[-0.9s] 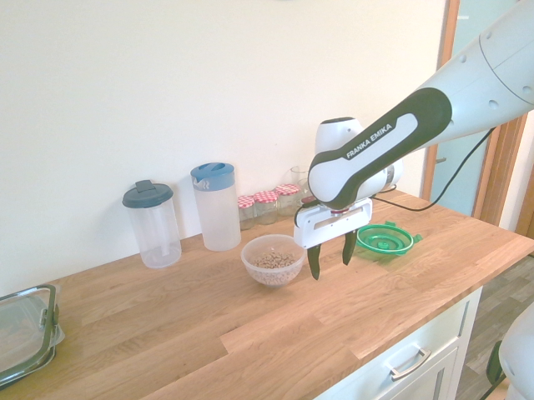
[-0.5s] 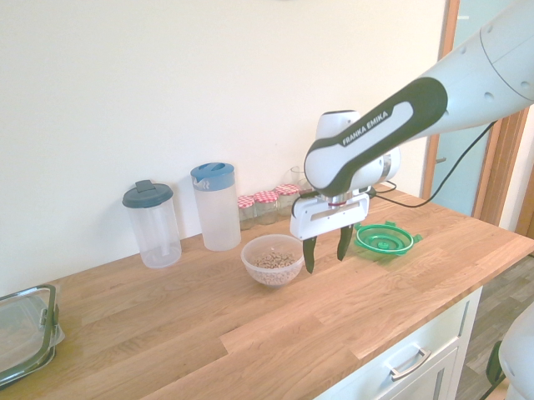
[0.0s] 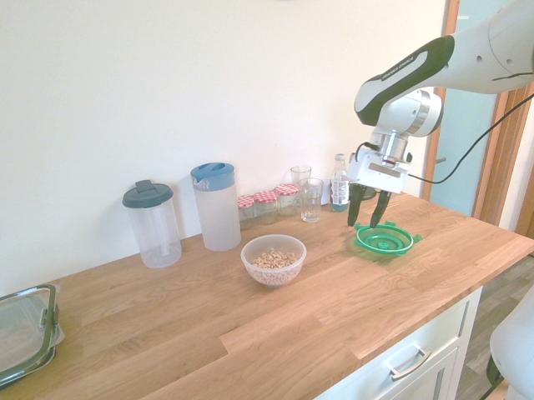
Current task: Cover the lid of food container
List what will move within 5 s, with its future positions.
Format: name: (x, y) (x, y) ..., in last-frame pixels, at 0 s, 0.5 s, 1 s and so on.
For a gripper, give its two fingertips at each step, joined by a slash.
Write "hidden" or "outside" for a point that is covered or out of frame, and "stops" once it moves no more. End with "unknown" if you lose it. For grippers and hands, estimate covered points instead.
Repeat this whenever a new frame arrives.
green container lid: (385, 240) (385, 240) (385, 240) (385, 240) (385, 240) (384, 240) (384, 240) (383, 240) (381, 240) (378, 232) (377, 199)
robot gripper: (350, 226)/(372, 227) (367, 218)/(386, 225) (390, 212)/(407, 223) (400, 215)/(415, 227) (393, 222)/(407, 234) (387, 228)/(404, 237) (386, 231)/(404, 238) (388, 235)/(402, 237) (389, 240)/(397, 238) (387, 234)/(393, 232) (387, 197)/(392, 195)

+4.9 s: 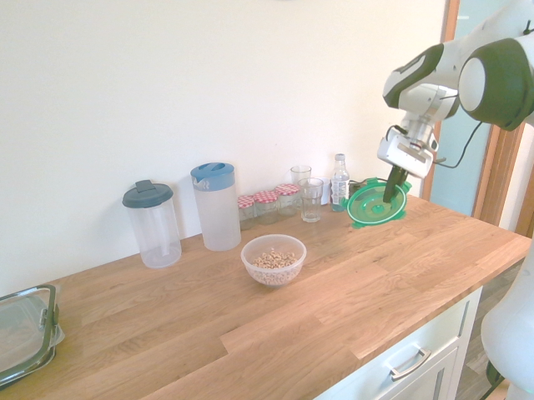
green container lid: (376, 203) (376, 178) (347, 179) (326, 186) (307, 199) (285, 209) (279, 219) (279, 227) (278, 234) (275, 242) (273, 250)
robot gripper: (386, 202)/(391, 200) (383, 171)/(389, 167) (352, 168)/(356, 162) (326, 173)/(328, 167) (301, 186)/(303, 181) (277, 198)/(279, 193) (269, 210)/(270, 205) (267, 218)/(268, 213) (263, 229)/(264, 214) (257, 243)/(257, 211) (250, 257)/(250, 208)

